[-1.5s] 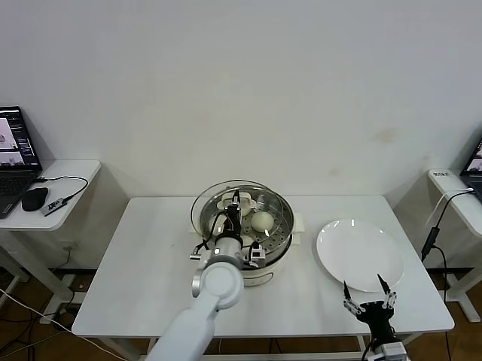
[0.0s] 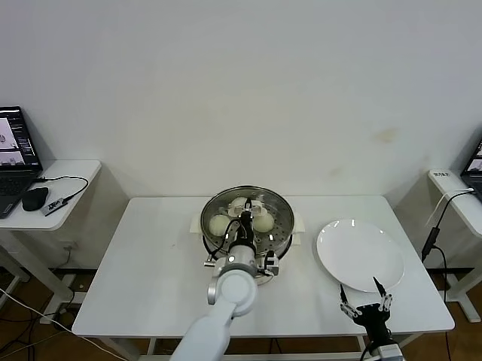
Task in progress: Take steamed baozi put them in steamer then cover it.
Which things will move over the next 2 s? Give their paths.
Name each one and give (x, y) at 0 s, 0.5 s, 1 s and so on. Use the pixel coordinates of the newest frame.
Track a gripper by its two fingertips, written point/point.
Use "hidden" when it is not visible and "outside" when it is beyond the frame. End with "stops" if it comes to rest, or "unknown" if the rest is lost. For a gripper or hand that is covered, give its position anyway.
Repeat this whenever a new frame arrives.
robot's left gripper: (251, 198)/(251, 200) (245, 194)/(247, 208) (194, 200)/(211, 221) (129, 237)/(165, 243) (110, 269)/(146, 267)
robot's right gripper: (373, 276)/(342, 283) (374, 277)/(343, 284) (375, 276)/(344, 283) (376, 268)/(345, 276) (369, 266)/(338, 275)

